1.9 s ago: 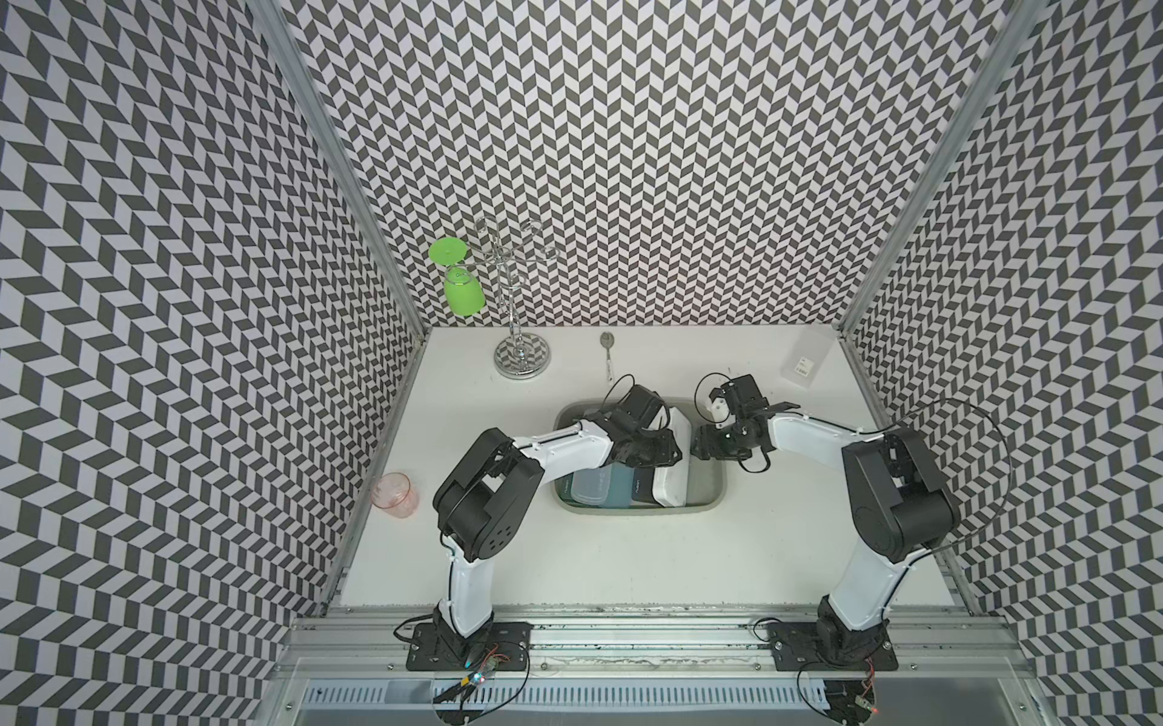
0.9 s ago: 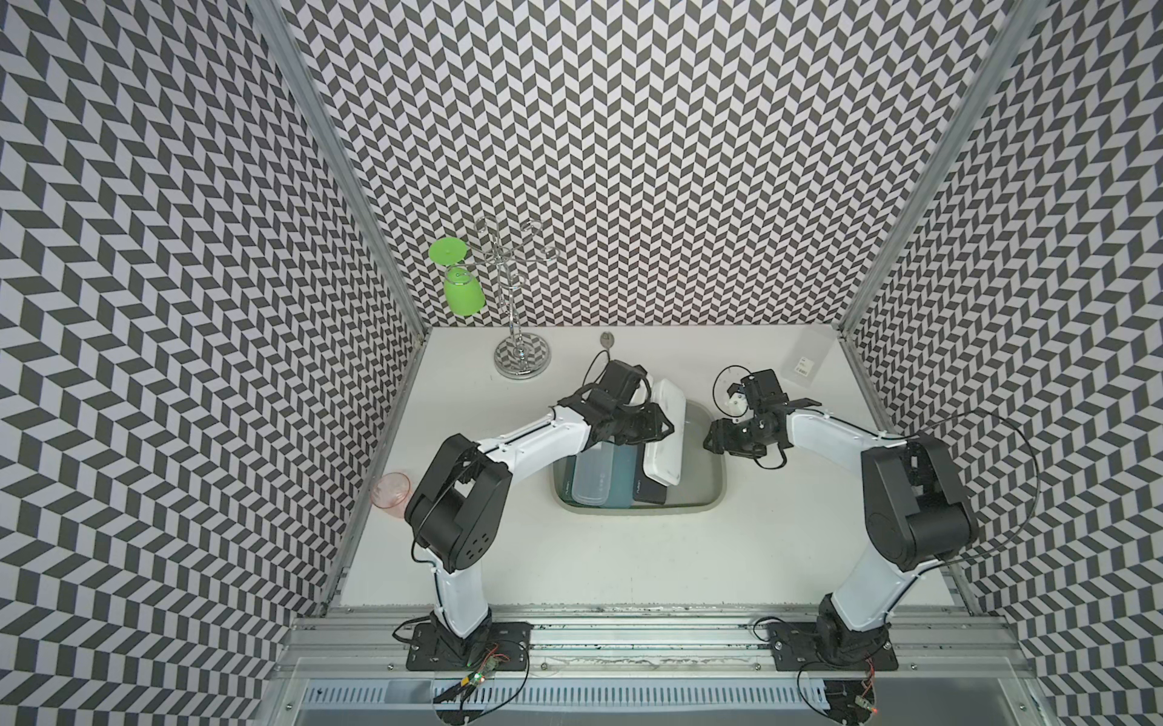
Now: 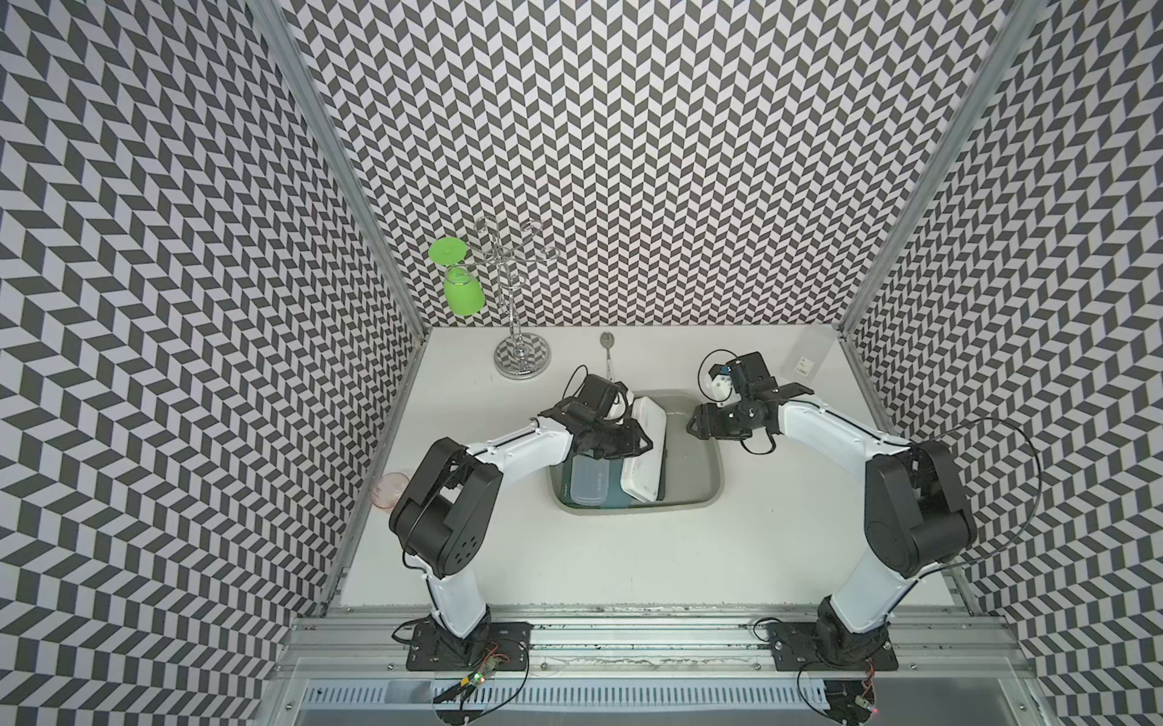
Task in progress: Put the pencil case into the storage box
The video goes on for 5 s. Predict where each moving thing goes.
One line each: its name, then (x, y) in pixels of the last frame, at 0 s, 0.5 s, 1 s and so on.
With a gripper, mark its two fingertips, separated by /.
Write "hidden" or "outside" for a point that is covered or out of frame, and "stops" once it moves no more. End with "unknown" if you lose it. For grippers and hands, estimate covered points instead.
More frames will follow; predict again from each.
white pencil case: (643, 448) (639, 442) (632, 438) (626, 449) (621, 452) stops
robot's left gripper: (639, 449)/(651, 447) (640, 446)/(652, 444) (626, 439)/(638, 436) (619, 450)/(631, 447) (612, 452)/(630, 449) (591, 444)/(632, 438) (574, 426)/(616, 420) (554, 428)/(597, 421) (558, 430)/(600, 423) stops
robot's right gripper: (686, 429)/(709, 430) (683, 429)/(707, 429) (694, 419)/(717, 420) (652, 430)/(672, 430) (640, 446)/(659, 445) (637, 446)/(656, 445) (640, 440)/(659, 439) (660, 433)/(680, 432) (732, 359)/(771, 366) (788, 355)/(830, 366) (797, 357)/(836, 369)

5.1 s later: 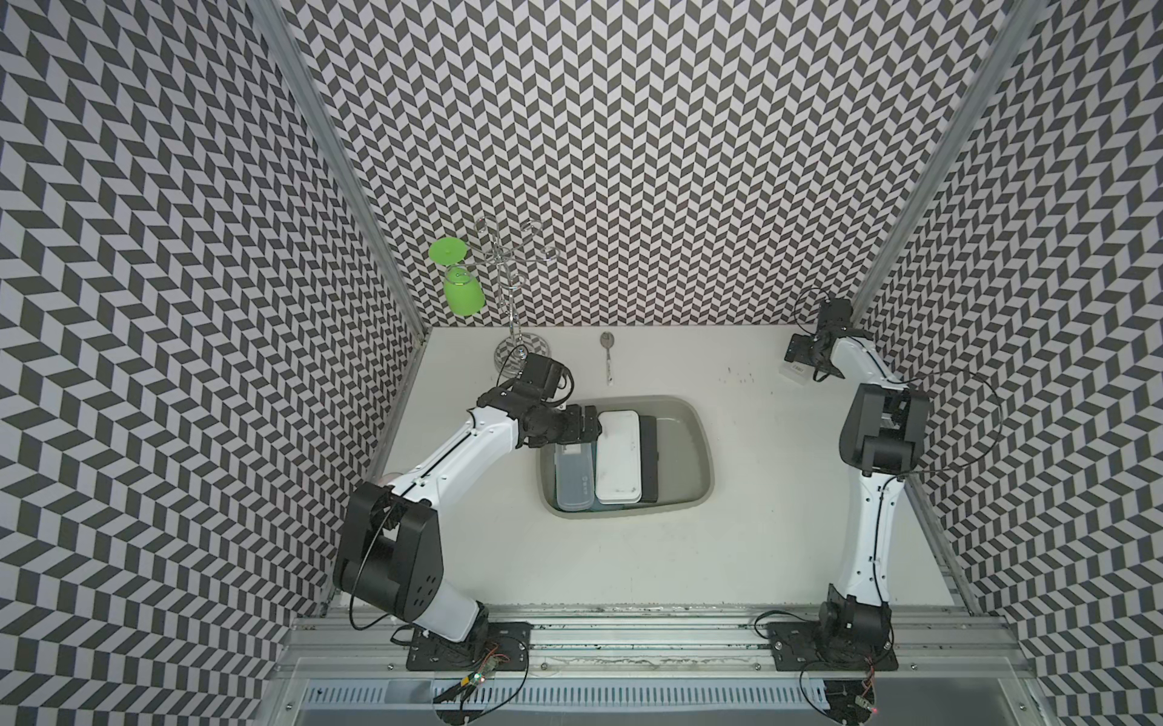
translucent pencil case with label: (805, 354) (801, 350) (804, 375) (795, 409) (791, 418) (790, 423) (790, 425) (754, 409) (688, 425) (683, 447) (683, 460)
robot's right gripper: (796, 354)/(835, 366) (795, 350)/(833, 361) (794, 380)/(830, 390) (774, 427)/(817, 438) (775, 400)/(818, 413) (769, 425)/(811, 438) (773, 430)/(803, 438) (745, 412)/(775, 418) (666, 428)/(695, 431) (664, 454)/(694, 457) (666, 475)/(697, 477)

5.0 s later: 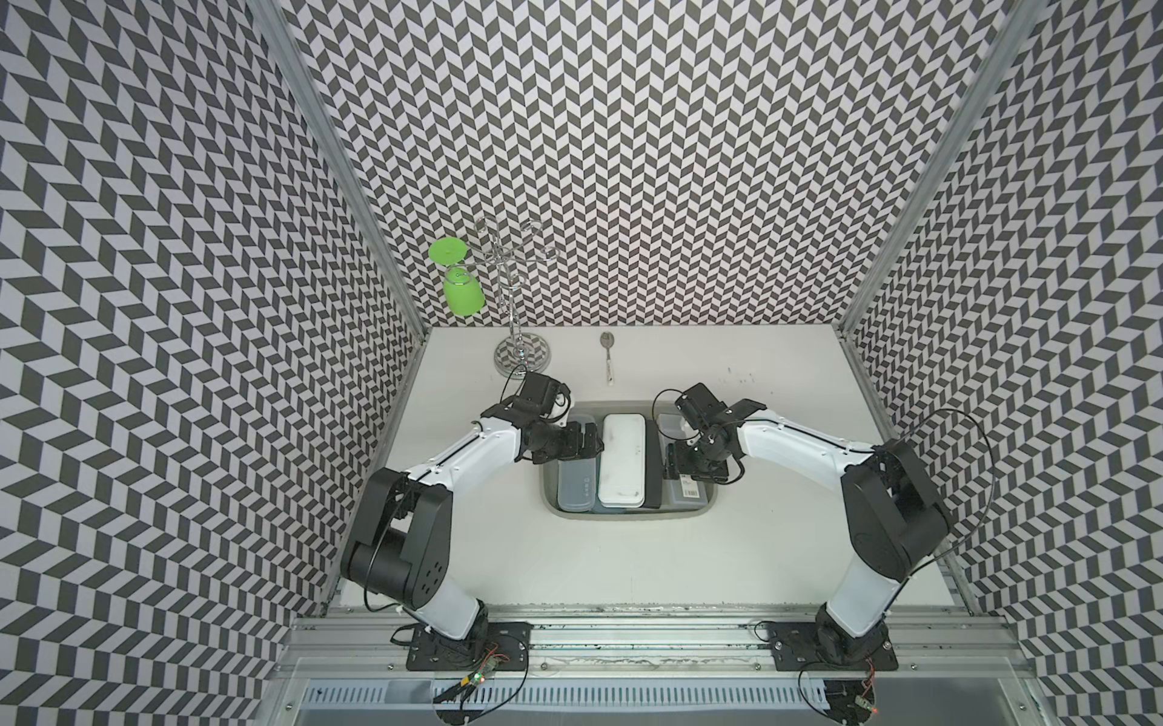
robot's left gripper: (563, 453)/(602, 448) (558, 452)/(597, 448) (554, 452)/(593, 448) (554, 452)/(592, 447) (553, 452)/(591, 447) (554, 452)/(592, 447) (553, 452)/(591, 447) (554, 452)/(591, 447) (553, 451)/(591, 446) (552, 428)/(590, 423) (506, 386)/(550, 379)
robot's right gripper: (666, 475)/(698, 478) (663, 454)/(705, 457) (647, 440)/(668, 441) (642, 453)/(662, 452) (642, 440)/(662, 439) (663, 443)/(675, 441) (663, 451)/(674, 449) (662, 456)/(673, 453) (665, 452)/(677, 448) (670, 417)/(704, 413) (743, 423)/(787, 432)

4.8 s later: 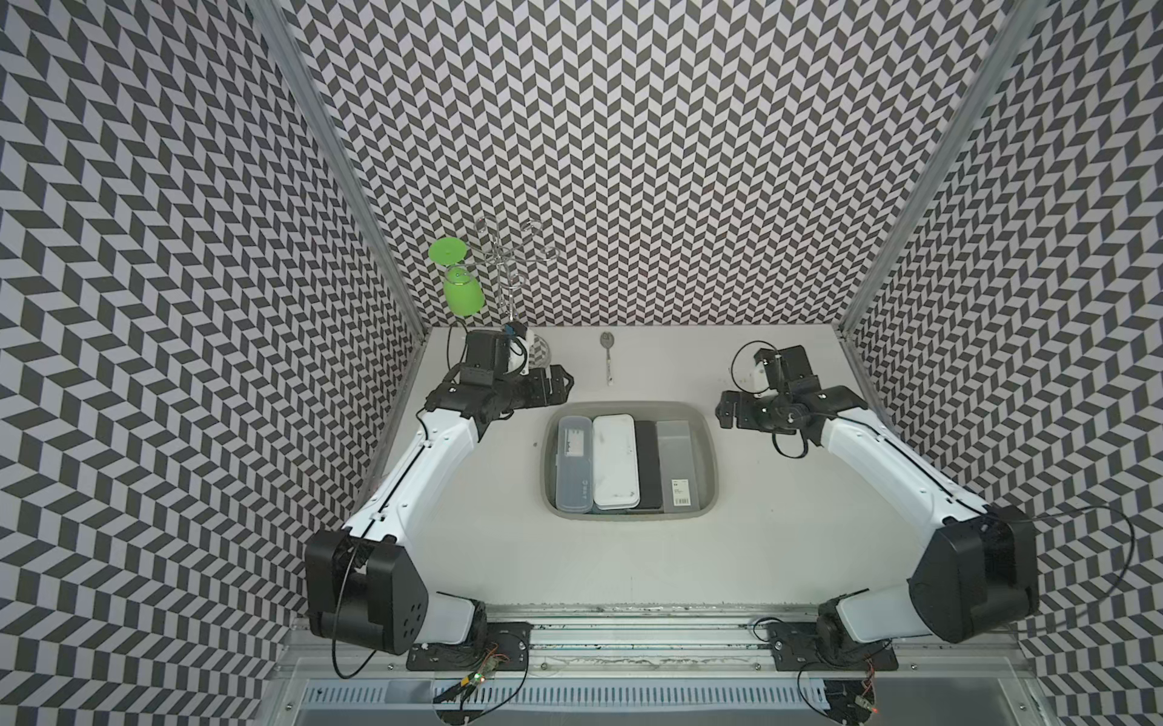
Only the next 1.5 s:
robot's left gripper: (531, 387)/(572, 381) (484, 426)/(529, 423) (462, 419)/(507, 418) (476, 418)/(520, 420)
robot's right gripper: (718, 411)/(762, 416) (751, 422)/(795, 426) (763, 411)/(809, 414) (768, 413)/(815, 417)

